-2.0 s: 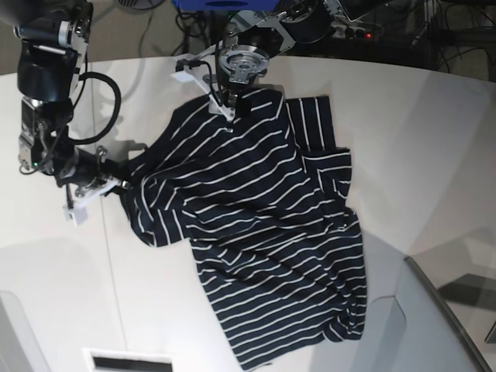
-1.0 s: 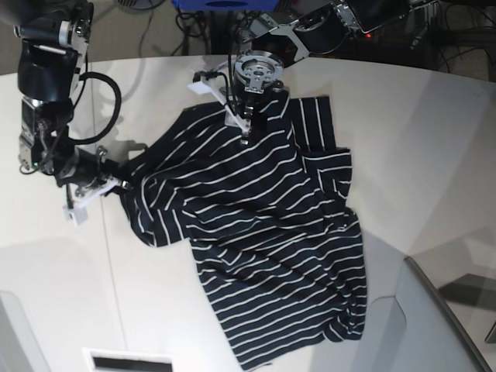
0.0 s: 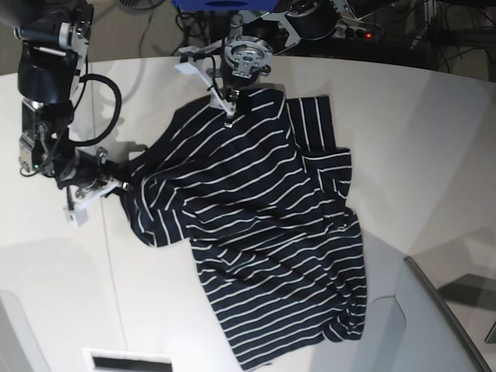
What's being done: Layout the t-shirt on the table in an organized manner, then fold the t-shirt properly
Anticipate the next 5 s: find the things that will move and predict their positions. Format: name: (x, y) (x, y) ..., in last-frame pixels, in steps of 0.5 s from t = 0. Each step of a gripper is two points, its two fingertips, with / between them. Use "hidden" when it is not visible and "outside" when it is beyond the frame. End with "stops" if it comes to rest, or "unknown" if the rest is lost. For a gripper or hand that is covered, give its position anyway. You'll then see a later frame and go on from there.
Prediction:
navy striped t-shirt: (260, 220) (260, 221) (261, 223) (264, 235) (256, 255) (233, 268) (204, 308) (195, 327) (198, 333) (153, 331) (64, 313)
robot's left gripper: (227, 104)/(232, 81) (227, 117)/(231, 95) (234, 105)/(234, 104) (259, 164)/(259, 162) (279, 216)/(278, 215) (282, 294)/(281, 292) outside outside outside outside outside
robot's right gripper: (128, 189)/(126, 189) (128, 189)/(126, 188) (128, 189)/(126, 188) (127, 210)/(126, 210) (107, 251)/(105, 251) (93, 277)/(91, 277) (53, 349)/(51, 349) outside outside outside outside

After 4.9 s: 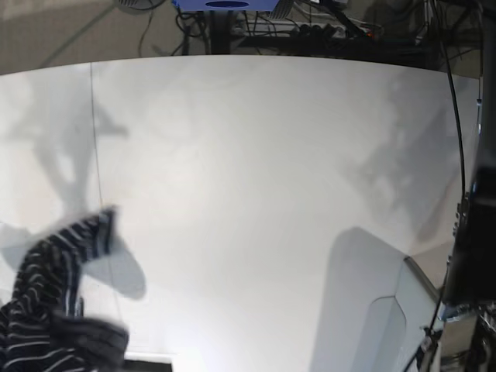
navy striped t-shirt: (50, 314) (116, 308) (182, 302) (206, 295) (168, 286) (131, 277) (108, 270) stops
robot's left gripper: outside outside outside outside outside (454, 351)/(454, 350) (476, 314)/(475, 313) (429, 175)/(428, 174) (453, 183)/(452, 182) stops
robot's right gripper: outside outside outside outside outside (33, 214)/(32, 213) outside (44, 258)/(19, 251) (97, 272)/(69, 271) (91, 262)/(65, 259) (76, 263)/(75, 263)

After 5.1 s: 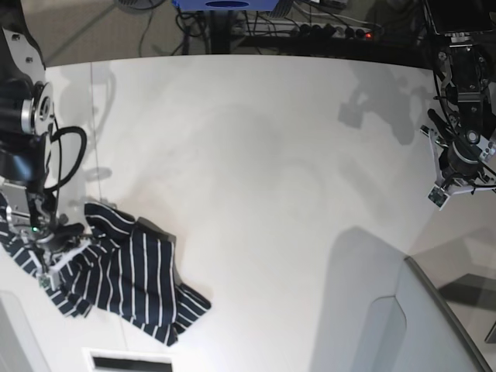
navy striped t-shirt: (107, 270) (107, 270) (118, 261) (142, 244) (152, 237) stops
robot's left gripper: (452, 181)/(452, 180) (445, 182)/(444, 182) (437, 182)/(436, 181) stops
robot's right gripper: (76, 262)/(75, 262) (102, 245)/(102, 245) (166, 237)/(166, 237) (242, 202)/(242, 202) (194, 225)/(172, 232) (138, 240)/(118, 243) (133, 241)/(113, 242) (125, 238)/(125, 238) (130, 238)/(128, 239) (137, 251)/(113, 254) (130, 249)/(129, 249)

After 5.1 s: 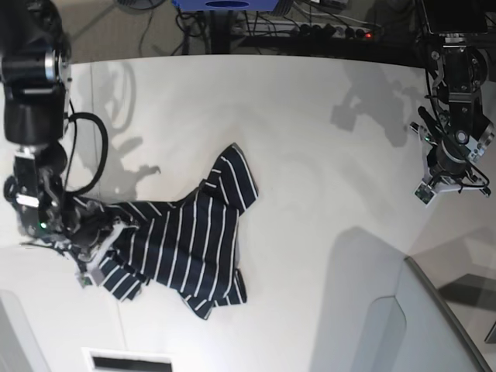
navy striped t-shirt: (152, 237) (140, 208) (130, 180) (130, 189) (129, 210) (127, 224) (124, 226) (126, 222) (162, 205) (187, 186) (201, 167)
robot's left gripper: (440, 179)/(439, 178) (438, 179)/(437, 178) (436, 178)/(435, 177) (287, 152)/(287, 151) (263, 108)/(263, 107) (176, 124)/(175, 123) (174, 156)/(174, 155) (210, 168)/(210, 168) (241, 164)/(241, 163) (372, 178)/(372, 178) (364, 176)/(364, 176)
robot's right gripper: (128, 246)/(127, 246) (96, 170)/(95, 171) (99, 127)/(98, 127) (85, 189)/(84, 189) (24, 297)/(23, 297) (18, 314)/(16, 314) (7, 314)/(5, 314) (13, 311)/(11, 311) outside (58, 179)/(57, 179) (92, 111)/(90, 111)

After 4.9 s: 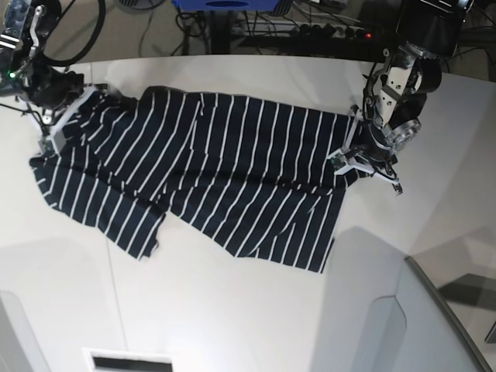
navy striped t-shirt: (200, 167) (203, 167) (206, 167) (211, 185) (212, 194) (212, 194) (212, 194) (212, 194) (212, 194) (211, 191) (205, 179)
robot's left gripper: (364, 169)/(364, 168) (359, 208)/(358, 208) (322, 202)/(321, 201) (336, 218)/(336, 218) (352, 240)/(352, 240) (365, 201)/(364, 200) (369, 157)/(369, 157) (379, 156)/(378, 156) (380, 157)/(379, 157) (380, 158)/(379, 157) (384, 159)/(384, 158)
robot's right gripper: (92, 114)/(91, 114) (69, 138)/(52, 139) (70, 167)/(70, 167) (78, 208)/(77, 208) (61, 266)/(61, 265) (123, 235)/(95, 241) (155, 208)/(126, 215) (139, 210)/(138, 210) (132, 202)/(132, 203) (82, 131)/(81, 131) (74, 73)/(73, 73)

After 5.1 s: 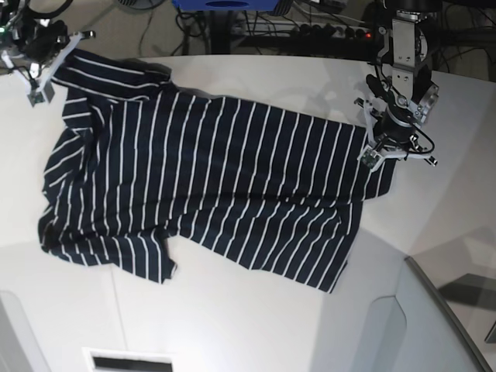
navy striped t-shirt: (203, 177) (193, 164) (195, 163) (214, 166) (215, 161) stops
robot's left gripper: (384, 159)/(384, 158) (387, 156)/(387, 156) (336, 173)/(336, 173) (367, 182)/(367, 181) (373, 169)/(373, 168) (407, 162)/(406, 162) (408, 131)/(408, 130) (409, 111)/(409, 111) (415, 93)/(393, 92) (432, 87)/(407, 96) (426, 102)/(403, 114)
robot's right gripper: (75, 64)/(74, 65) (56, 57)/(47, 57) (95, 138)/(88, 140) (86, 142)/(85, 142) (62, 137)/(61, 137) (93, 123)/(77, 126) (112, 116)/(82, 120) (97, 120)/(96, 120) (61, 121)/(61, 121) stops

